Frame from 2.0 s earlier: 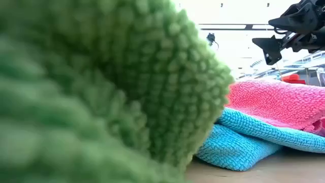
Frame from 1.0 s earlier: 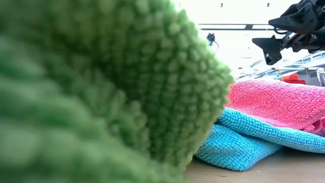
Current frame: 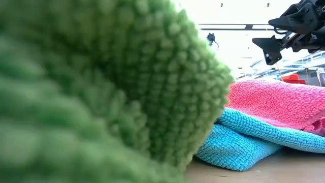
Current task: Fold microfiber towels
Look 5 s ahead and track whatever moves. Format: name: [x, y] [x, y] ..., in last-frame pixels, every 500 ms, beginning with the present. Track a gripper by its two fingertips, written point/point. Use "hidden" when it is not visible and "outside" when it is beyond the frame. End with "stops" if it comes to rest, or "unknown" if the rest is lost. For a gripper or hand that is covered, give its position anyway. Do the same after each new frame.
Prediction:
robot's left gripper: [90, 49]/[89, 49] [90, 46]/[89, 43] [87, 40]/[86, 37] [94, 62]/[94, 61] [101, 77]/[101, 75] [107, 83]/[107, 81] [116, 93]/[118, 90] [135, 101]/[137, 101] [144, 109]/[147, 109] [157, 100]/[159, 99] [157, 102]/[158, 102]
robot's right gripper: [267, 25]/[252, 42] [267, 25]/[252, 42] [266, 30]/[250, 39] [265, 21]/[251, 38] [265, 10]/[250, 29] [245, 45]/[240, 60] [235, 62]/[232, 74] [222, 62]/[220, 71] [210, 67]/[210, 73] [208, 77]/[208, 82] [208, 80]/[208, 85]

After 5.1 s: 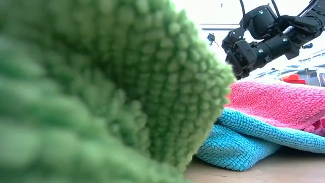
robot's left gripper: [154, 102]/[155, 103] [141, 111]/[144, 112] [139, 116]/[141, 118] [140, 110]/[140, 110] [143, 81]/[143, 81] [144, 67]/[144, 67] [136, 69]/[136, 69] [134, 69]/[134, 69] [136, 69]/[136, 69] [139, 69]/[139, 69] [143, 49]/[144, 49]
robot's right gripper: [207, 78]/[207, 83] [206, 75]/[205, 80] [206, 73]/[205, 79] [206, 73]/[205, 79] [201, 70]/[201, 75] [185, 85]/[187, 84] [178, 100]/[184, 98] [170, 104]/[176, 101] [178, 108]/[179, 108] [188, 86]/[188, 86] [202, 53]/[202, 53]

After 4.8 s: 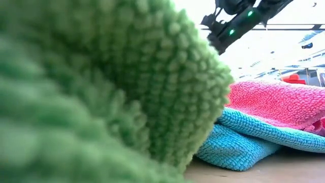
orange microfiber towel: hidden hidden [222, 62] [223, 37] [219, 39] hidden hidden hidden hidden hidden hidden
robot's left gripper: [142, 58]/[142, 58] [146, 40]/[146, 40] [149, 24]/[149, 24] outside [138, 4]/[138, 4] [120, 53]/[120, 53] [111, 78]/[111, 78] [106, 85]/[106, 85] [106, 85]/[106, 86] [112, 85]/[112, 85] [121, 75]/[121, 75]
robot's right gripper: [196, 60]/[196, 60] [205, 43]/[205, 43] [211, 16]/[211, 16] outside outside [186, 55]/[186, 55] [172, 77]/[172, 77] [176, 75]/[175, 73] [175, 66]/[170, 69] [177, 82]/[171, 84] [195, 91]/[190, 92]

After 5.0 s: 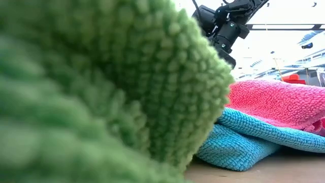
robot's left gripper: [121, 75]/[121, 75] [104, 72]/[104, 72] [107, 69]/[106, 69] [108, 67]/[106, 68] [115, 67]/[114, 67] [110, 67]/[109, 68] [96, 85]/[93, 85] [89, 94]/[79, 100] [82, 104]/[76, 109] [82, 107]/[80, 110] [105, 79]/[105, 79]
robot's right gripper: [195, 91]/[190, 92] [196, 99]/[190, 98] [207, 113]/[203, 111] [208, 121]/[206, 120] [198, 97]/[199, 95] [177, 91]/[176, 91] [177, 91]/[174, 91] [175, 89]/[172, 90] [175, 89]/[172, 90] [175, 89]/[173, 90] [181, 90]/[178, 89]

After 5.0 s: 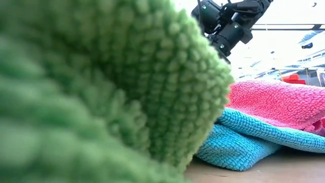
robot's left gripper: [105, 79]/[105, 79] [119, 65]/[119, 65] [120, 66]/[120, 66] [119, 66]/[120, 66] [119, 66]/[119, 67] [118, 66]/[118, 67] [120, 67]/[120, 67] [116, 67]/[115, 67] [98, 98]/[93, 100] [85, 110]/[78, 114] [83, 112]/[79, 114]
robot's right gripper: [181, 90]/[178, 89] [175, 90]/[172, 89] [155, 94]/[151, 93] [135, 107]/[133, 103] [130, 123]/[129, 119] [135, 128]/[135, 128] [152, 104]/[152, 104] [164, 84]/[164, 84] [171, 93]/[171, 93] stops

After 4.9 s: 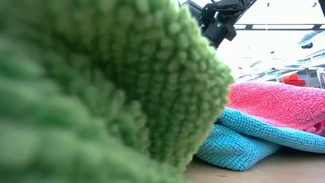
orange microfiber towel: hidden hidden hidden [193, 48] hidden hidden [189, 43] hidden hidden hidden hidden
robot's left gripper: [83, 112]/[78, 115] [83, 107]/[83, 107] [96, 74]/[96, 74] [113, 38]/[113, 38] [143, 30]/[143, 31] [145, 20]/[145, 20] outside [126, 38]/[126, 38] [122, 55]/[122, 55] [122, 63]/[122, 63] [124, 62]/[124, 62]
robot's right gripper: [171, 93]/[171, 93] [171, 92]/[171, 92] [178, 70]/[178, 70] [192, 24]/[192, 25] [196, 39]/[196, 39] [194, 32]/[194, 32] [198, 4]/[198, 4] [192, 47]/[192, 47] [184, 71]/[184, 71] [184, 73]/[184, 73] [186, 72]/[186, 72]

